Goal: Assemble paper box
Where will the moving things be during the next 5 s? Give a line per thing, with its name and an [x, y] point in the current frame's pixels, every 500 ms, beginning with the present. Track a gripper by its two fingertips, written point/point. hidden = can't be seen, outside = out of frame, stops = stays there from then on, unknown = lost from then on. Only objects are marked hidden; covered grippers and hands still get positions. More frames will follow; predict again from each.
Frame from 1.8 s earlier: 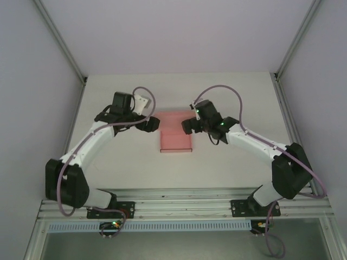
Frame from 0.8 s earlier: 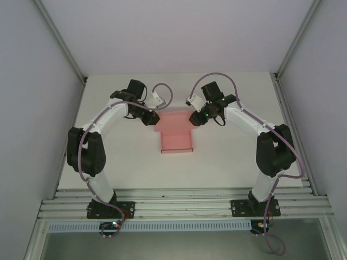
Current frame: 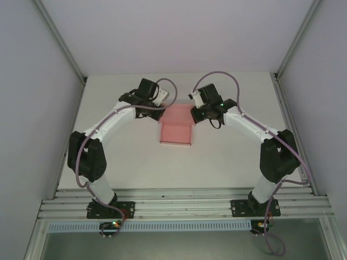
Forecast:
pink paper box: [177, 124] [178, 115] [178, 116] [176, 121] [176, 125] [177, 128] [178, 132] [178, 133] [179, 133] stops
robot's left gripper: [161, 111]/[161, 111] [164, 102]/[164, 102] [165, 105]/[165, 105] [165, 114]/[165, 114] [165, 120]/[168, 120] [165, 124]/[171, 125] [163, 129]/[171, 131] [156, 133]/[173, 139] [147, 113]/[166, 115] [152, 123]/[169, 123] [160, 130]/[171, 129]
robot's right gripper: [193, 111]/[193, 111] [194, 100]/[194, 100] [192, 105]/[193, 105] [191, 114]/[192, 114] [190, 120]/[193, 120] [189, 124]/[194, 124] [186, 134]/[195, 133] [184, 144]/[203, 139] [189, 119]/[209, 116] [189, 127]/[208, 126] [189, 134]/[207, 133]

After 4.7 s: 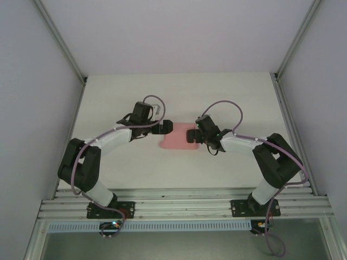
pink paper box: [179, 136] [179, 136] [177, 135] [175, 134] [174, 132] [174, 130] [184, 123] [192, 118] [191, 122] [191, 121] [186, 131]
robot's left gripper: [155, 125]/[171, 125] [162, 129]/[170, 127] [167, 129]/[169, 128] [163, 127]/[164, 126] [161, 126]/[162, 125] [161, 126]/[162, 125] [157, 111]/[169, 111] [174, 120]/[180, 141] [177, 116]/[181, 132] [178, 118]/[180, 126] [174, 129]/[174, 137]
robot's right gripper: [189, 134]/[207, 133] [189, 133]/[207, 132] [194, 131]/[211, 133] [188, 127]/[203, 132] [179, 125]/[189, 130] [180, 124]/[185, 127] [184, 120]/[188, 124] [200, 113]/[203, 119] [198, 117]/[200, 124] [196, 114]/[199, 126] [209, 106]/[219, 114]

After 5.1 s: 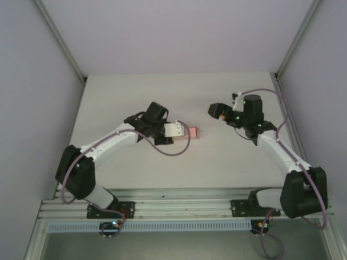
pink paper box: [185, 133] [183, 135] [181, 136] [179, 138] [179, 138] [178, 138] [178, 139] [178, 140] [177, 141] stops
robot's left gripper: [173, 130]/[174, 138] [171, 134]/[172, 141] [171, 134]/[172, 142] [171, 135]/[173, 142] [170, 135]/[172, 142] [171, 133]/[173, 141] [171, 134]/[173, 141] [171, 123]/[177, 140] [152, 121]/[165, 135] [150, 134]/[159, 139] [155, 133]/[160, 137]
robot's right gripper: [208, 108]/[220, 113] [195, 127]/[203, 123] [193, 127]/[199, 123] [192, 128]/[195, 127] [192, 127]/[192, 127] [193, 126]/[193, 126] [193, 130]/[193, 130] [192, 132]/[192, 132] stops

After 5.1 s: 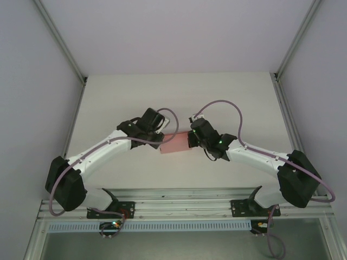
robot's left gripper: [156, 133]/[160, 136] [156, 135]/[157, 136] [159, 134]/[159, 134] [157, 134]/[157, 134] [157, 134]/[157, 134] [160, 140]/[160, 140] [157, 140]/[166, 142] [146, 131]/[166, 134] [144, 133]/[162, 134] [155, 138]/[162, 138] [162, 136]/[162, 136]
robot's right gripper: [190, 132]/[190, 132] [190, 132]/[190, 132] [190, 133]/[190, 133] [188, 133]/[188, 133] [188, 133]/[188, 133] [190, 136]/[190, 136] [185, 139]/[192, 136] [181, 135]/[198, 129] [185, 128]/[203, 125] [189, 135]/[200, 134] [191, 134]/[193, 134]

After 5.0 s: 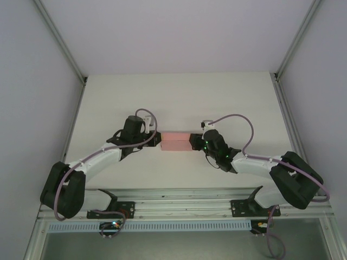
pink paper box: [177, 141] [177, 142] [177, 142] [177, 142] [177, 142] [177, 141] [181, 133] [184, 124] stops
robot's left gripper: [161, 136]/[162, 136] [152, 130]/[166, 131] [127, 116]/[147, 114] [119, 129]/[138, 125] [116, 130]/[135, 126] [113, 130]/[133, 126] [111, 128]/[131, 125] [110, 129]/[130, 125] [110, 129]/[130, 125] [111, 129]/[131, 125] [108, 128]/[128, 124]
robot's right gripper: [191, 134]/[193, 134] [189, 130]/[197, 129] [176, 134]/[185, 117] [175, 144]/[173, 125] [174, 148]/[172, 132] [176, 144]/[175, 138] [179, 133]/[179, 125] [182, 116]/[182, 109] [185, 123]/[185, 114] [185, 139]/[186, 120] [195, 123]/[209, 105]

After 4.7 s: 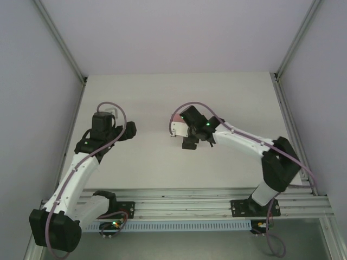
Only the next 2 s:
robot's left gripper: [111, 128]/[130, 124] [104, 130]/[124, 127] [98, 130]/[118, 127] [97, 128]/[116, 125] [97, 124]/[116, 121]
robot's right gripper: [184, 141]/[186, 121] [213, 115]/[233, 105] [226, 126]/[245, 121] [230, 116]/[248, 115] [230, 116]/[248, 115]

